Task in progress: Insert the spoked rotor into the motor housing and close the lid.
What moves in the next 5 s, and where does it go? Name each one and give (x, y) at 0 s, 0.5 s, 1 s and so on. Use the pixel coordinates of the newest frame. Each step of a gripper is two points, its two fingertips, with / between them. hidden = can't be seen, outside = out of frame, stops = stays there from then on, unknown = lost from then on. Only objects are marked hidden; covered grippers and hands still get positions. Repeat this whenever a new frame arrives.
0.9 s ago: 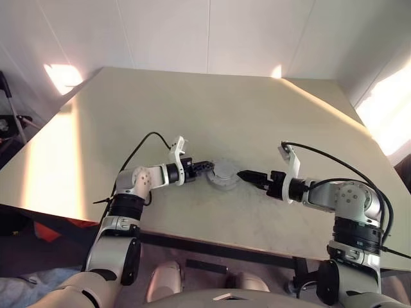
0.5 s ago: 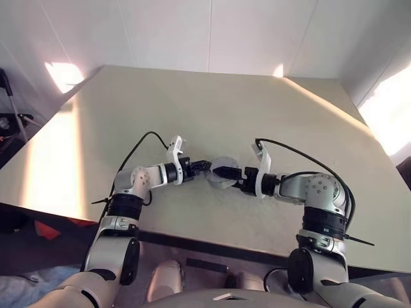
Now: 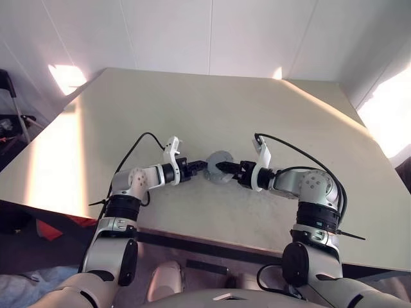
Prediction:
gray round motor housing with lid: (220, 167) (225, 150) (209, 122) (196, 111) (194, 117) (181, 126) (123, 137) (101, 143) hidden (105, 144) (105, 144)
left gripper: (208, 164)/(206, 167) (202, 153)/(200, 157) (189, 123)/(191, 135) (188, 106)/(194, 125) (191, 103)/(194, 121) (177, 114)/(180, 129) (116, 126)/(120, 139) (67, 124)/(74, 136) (140, 94)/(157, 98) (190, 122)/(207, 132) (205, 136)/(220, 150)
right gripper: (216, 165)/(222, 174) (223, 146)/(227, 156) (208, 117)/(211, 130) (194, 106)/(199, 120) (190, 112)/(196, 125) (201, 100)/(210, 116) (209, 103)/(219, 119) (216, 104)/(225, 121) (259, 101)/(244, 112) (271, 121)/(252, 134) (270, 133)/(253, 146)

